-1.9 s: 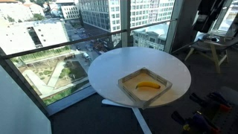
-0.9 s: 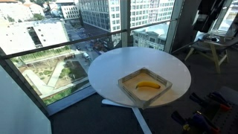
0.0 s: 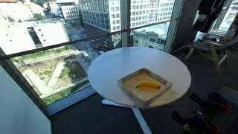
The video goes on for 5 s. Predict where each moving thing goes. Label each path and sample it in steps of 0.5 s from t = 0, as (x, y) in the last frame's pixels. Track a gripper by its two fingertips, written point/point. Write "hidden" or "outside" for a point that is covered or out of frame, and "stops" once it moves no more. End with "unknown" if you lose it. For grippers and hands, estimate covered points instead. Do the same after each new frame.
gripper: (203, 33)/(197, 32) (203, 33)/(196, 32) (202, 31)/(195, 32) (195, 21)/(187, 26) (191, 17)/(183, 22) (186, 19)/(178, 23) (178, 24)/(170, 27) (175, 32)/(167, 35) (173, 38)/(166, 41) (170, 42)/(163, 45) (167, 43)/(160, 47)

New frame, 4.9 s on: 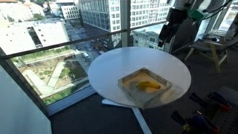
gripper: (167, 43)/(160, 47) (162, 45)/(156, 49) (159, 48)/(154, 53) (157, 49)/(155, 54) (155, 48)/(155, 54) (155, 48)/(156, 54) (155, 48)/(156, 55) (155, 49)/(156, 55) (156, 50)/(158, 56) (157, 50)/(159, 57) (155, 53)/(158, 60)

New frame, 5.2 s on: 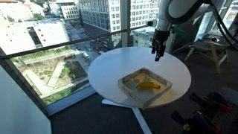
gripper: (153, 54)/(157, 61) (150, 56)/(153, 63) (149, 57)/(151, 65) (149, 61)/(151, 68) (150, 63)/(152, 70) (149, 65)/(151, 72) (146, 67)/(149, 74) (146, 71)/(149, 78) (147, 73)/(149, 80) stops

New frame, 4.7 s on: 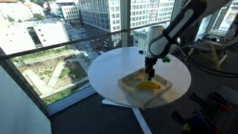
gripper: (147, 73)/(149, 80) (147, 73)/(149, 80) (147, 73)/(150, 80) (147, 73)/(150, 80) (146, 74)/(149, 81) (145, 76)/(147, 83) (145, 77)/(147, 84) (146, 77)/(148, 84) (146, 78)/(148, 85) stops

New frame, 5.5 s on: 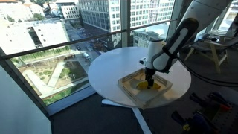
yellow banana: (148, 85) (148, 85) (149, 86) (149, 86) (148, 86) (149, 83) (150, 80) (151, 78) (152, 76) (154, 74) (155, 74)
gripper: (146, 80)/(149, 88) (147, 81)/(149, 88) (147, 83)/(148, 87) (147, 84)/(148, 87) (147, 83)/(148, 87) (148, 81)/(149, 84) (148, 78)/(150, 81) (149, 76)/(150, 79) (150, 74)/(152, 77) (152, 72)/(153, 76) (154, 72)/(155, 75)

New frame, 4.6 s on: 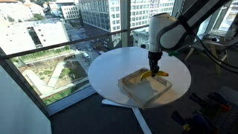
yellow banana: (154, 74) (156, 74) (158, 74) (160, 71) (162, 68) (166, 65) (170, 64) (174, 63) (177, 62) stops
gripper: (152, 72)/(153, 76) (155, 72)/(156, 75) (157, 72)/(157, 75) (160, 70)/(159, 73) (162, 66)/(161, 69) (166, 64)/(165, 66) (170, 63)/(168, 65) (175, 62)/(173, 64) (179, 61)/(176, 63) stops

